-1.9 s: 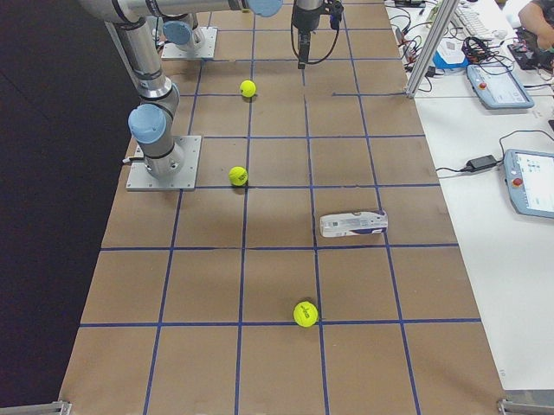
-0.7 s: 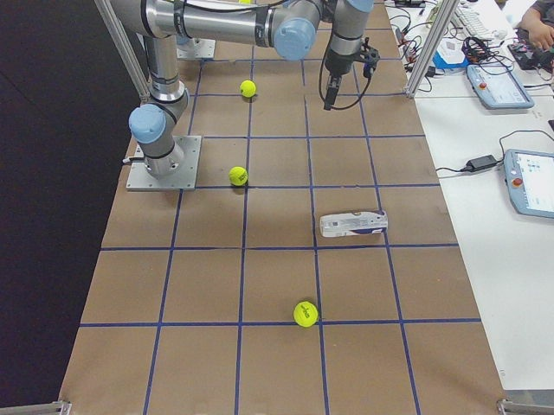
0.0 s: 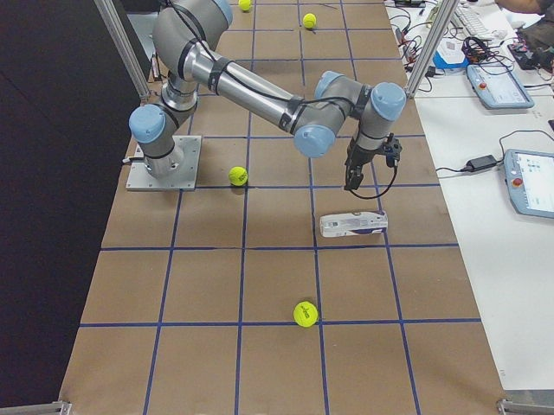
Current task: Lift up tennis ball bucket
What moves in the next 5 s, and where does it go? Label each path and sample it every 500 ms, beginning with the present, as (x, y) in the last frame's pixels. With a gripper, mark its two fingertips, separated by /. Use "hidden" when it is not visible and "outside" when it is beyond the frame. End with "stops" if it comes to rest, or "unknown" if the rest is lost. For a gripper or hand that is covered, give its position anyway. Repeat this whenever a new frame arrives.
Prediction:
clear tennis ball can: (354, 224) (354, 224) (354, 224) (354, 224) (355, 213) (346, 176) (332, 128) (318, 81) (311, 78) (306, 79) (306, 79)
robot's right gripper: (347, 166)/(346, 189) (362, 194)/(364, 217) (356, 211)/(360, 234) (349, 214)/(352, 237) (348, 212)/(351, 229) (350, 156)/(356, 166) (338, 98)/(348, 104) (314, 74)/(325, 74) (305, 73)/(316, 71) (299, 77)/(314, 75) (297, 76)/(316, 74)

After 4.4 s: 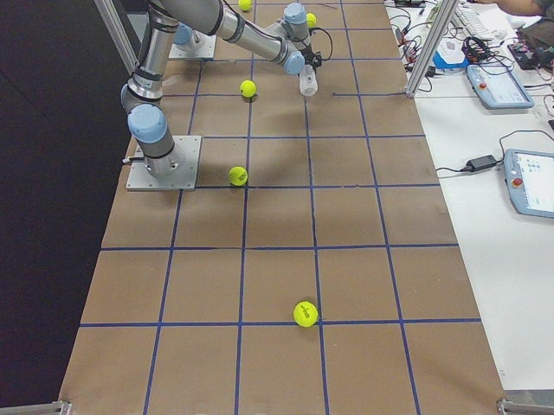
clear tennis ball can: (306, 79) (306, 79) (306, 79) (306, 78) (306, 77) (306, 77) (306, 76) (306, 75) (311, 64) (319, 47) (326, 37)
robot's left gripper: outside outside outside (308, 8)/(309, 15) (310, 26)/(311, 27) (307, 48)/(311, 43) (306, 58)/(309, 52) (306, 61)/(308, 58) (310, 48)/(311, 47) (320, 23)/(320, 23) (328, 12)/(329, 12)
robot's right gripper: (301, 76)/(315, 74) (296, 77)/(315, 74) (307, 71)/(328, 70) (310, 68)/(332, 74) (298, 58)/(315, 73) (291, 61)/(302, 80) (286, 50)/(290, 69) (294, 52)/(295, 70) stops

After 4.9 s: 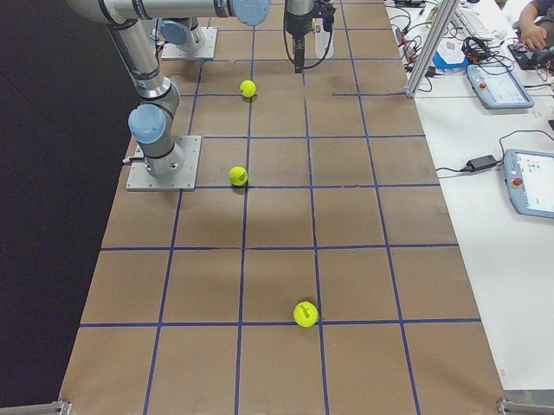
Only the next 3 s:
clear tennis ball can: (324, 35) (331, 41) (338, 46) (338, 49) stops
robot's left gripper: (326, 14)/(326, 14) (336, 21)/(336, 22) (339, 37)/(338, 37) (339, 40)/(339, 41) (340, 41)/(339, 44) (341, 23)/(338, 34) outside/(320, 2)

